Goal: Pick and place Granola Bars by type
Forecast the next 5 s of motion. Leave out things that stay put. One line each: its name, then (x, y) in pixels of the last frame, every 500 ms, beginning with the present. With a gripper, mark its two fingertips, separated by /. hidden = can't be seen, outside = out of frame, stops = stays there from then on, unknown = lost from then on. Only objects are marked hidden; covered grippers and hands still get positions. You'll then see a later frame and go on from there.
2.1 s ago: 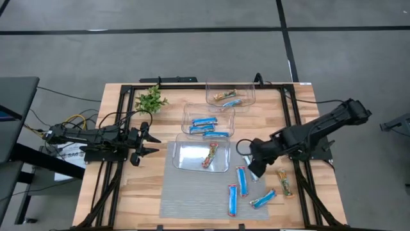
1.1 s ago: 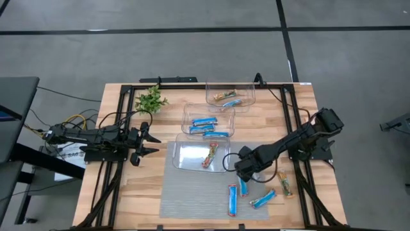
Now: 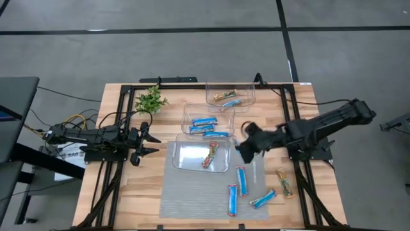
green and silver granola bar: (242, 151) (240, 127) (238, 102) (238, 83) (238, 84) (236, 92) (233, 101) stops
robot's right gripper: (236, 148)/(237, 146) (235, 131)/(236, 130) (233, 104)/(234, 103) (235, 82)/(237, 81) (235, 80)/(237, 78) (234, 83)/(241, 79) (232, 92)/(239, 87) (228, 134)/(230, 127) (246, 178)/(242, 170) (249, 183)/(249, 175) (243, 179)/(249, 173)

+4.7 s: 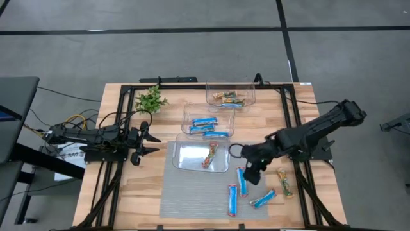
blue and red granola bar: (242, 182) (243, 181) (244, 181) (242, 182) (232, 181) (220, 177) (213, 149) (209, 136) (210, 144) (209, 150) (205, 152)
robot's right gripper: (246, 179)/(249, 173) (240, 181)/(246, 175) (239, 182)/(245, 177) (242, 180)/(243, 179) (229, 184)/(230, 183) (218, 175)/(218, 173) (210, 152)/(210, 150) (208, 131)/(209, 130) (211, 142)/(212, 140) (211, 152)/(212, 150) (211, 155)/(212, 149)

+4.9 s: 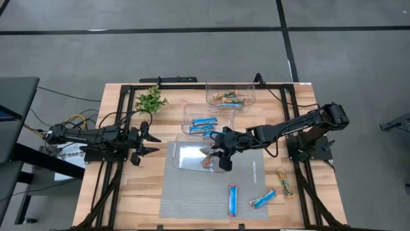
blue and red granola bar: (206, 152) (200, 153) (194, 154) stops
blue and red granola bar: (233, 200) (233, 200) (233, 200) (233, 200) (233, 200) (233, 200) (233, 200) (233, 200) (231, 201) (229, 203) (217, 202)
robot's right gripper: (211, 154)/(212, 149) (212, 159)/(214, 154) (219, 173)/(220, 170) (221, 191)/(225, 189) (232, 210)/(238, 209) (235, 198)/(240, 197) (233, 199)/(238, 197) (229, 201)/(237, 197) (229, 202)/(236, 199) (230, 201)/(233, 200) (220, 203)/(221, 202)

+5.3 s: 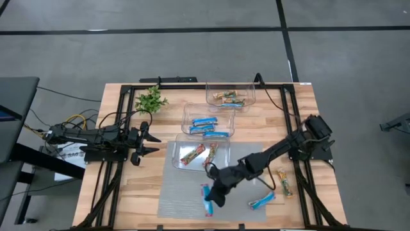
blue and red granola bar: (207, 200) (188, 178) (199, 164) (202, 158) (206, 151) (204, 147) stops
robot's right gripper: (206, 199)/(206, 198) (188, 178)/(188, 177) (197, 165)/(197, 164) (209, 151)/(209, 149) (210, 152)/(212, 147) (220, 178)/(220, 170) (263, 202)/(259, 192) (270, 196)/(265, 186) (267, 205)/(262, 195) (264, 202)/(262, 195) (256, 205)/(255, 203)

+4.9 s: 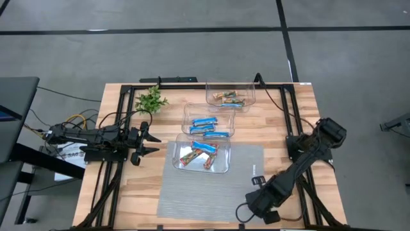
blue and red granola bar: hidden (225, 191) (218, 179) (210, 145) (208, 138) (208, 150) (204, 157) stops
robot's right gripper: (259, 204)/(259, 203) (231, 200)/(231, 198) (217, 186)/(217, 184) (205, 147)/(204, 146) (204, 138)/(204, 137) (208, 156)/(208, 155) (210, 161)/(210, 154) (209, 152)/(210, 144) (219, 140)/(219, 132) (244, 175)/(245, 170) (265, 189)/(271, 186)

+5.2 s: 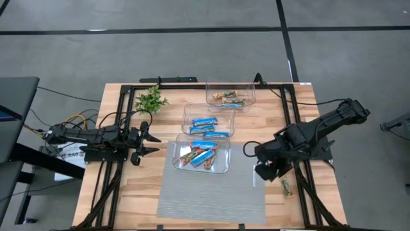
gold and green granola bar: (284, 183) (284, 183) (284, 183) (284, 183) (283, 183) (274, 182) (244, 167) (234, 140) (231, 119) (233, 102) (235, 88)
robot's right gripper: (271, 182)/(278, 178) (278, 174)/(286, 169) (280, 182)/(288, 178) (282, 186)/(289, 182) (283, 186)/(288, 184) (272, 185)/(273, 184) (242, 169)/(242, 168) (229, 137)/(229, 136) (228, 110)/(228, 109) (238, 87)/(240, 86) (232, 88)/(235, 86)

